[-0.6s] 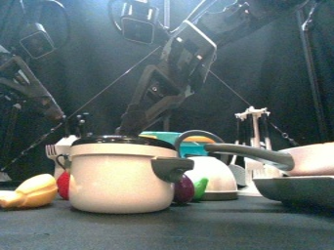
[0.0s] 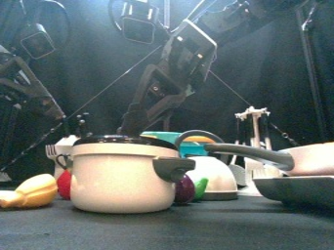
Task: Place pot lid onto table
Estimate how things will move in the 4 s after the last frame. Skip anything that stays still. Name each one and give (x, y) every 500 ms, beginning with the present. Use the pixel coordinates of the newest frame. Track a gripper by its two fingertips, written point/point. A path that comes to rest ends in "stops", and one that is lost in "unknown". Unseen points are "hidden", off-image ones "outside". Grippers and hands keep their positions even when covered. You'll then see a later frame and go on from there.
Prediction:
glass pot lid with black rim: (124, 142) (139, 128) (154, 113) (176, 108) (162, 118) (134, 124) (131, 140) hidden hidden
left gripper: (65, 118)/(61, 121) (65, 118)/(61, 121) (65, 118)/(61, 121) (65, 118)/(61, 121) (60, 117)/(56, 120) (52, 116)/(48, 119) (52, 115)/(47, 118) (52, 115)/(47, 118) (53, 115)/(44, 117)
right gripper: (122, 134)/(131, 134) (138, 117)/(148, 117) (155, 100)/(164, 100) (175, 94)/(183, 96) (161, 107)/(168, 109) (133, 115)/(140, 116) (129, 132)/(137, 134) (128, 133)/(138, 137) (146, 124)/(153, 130)

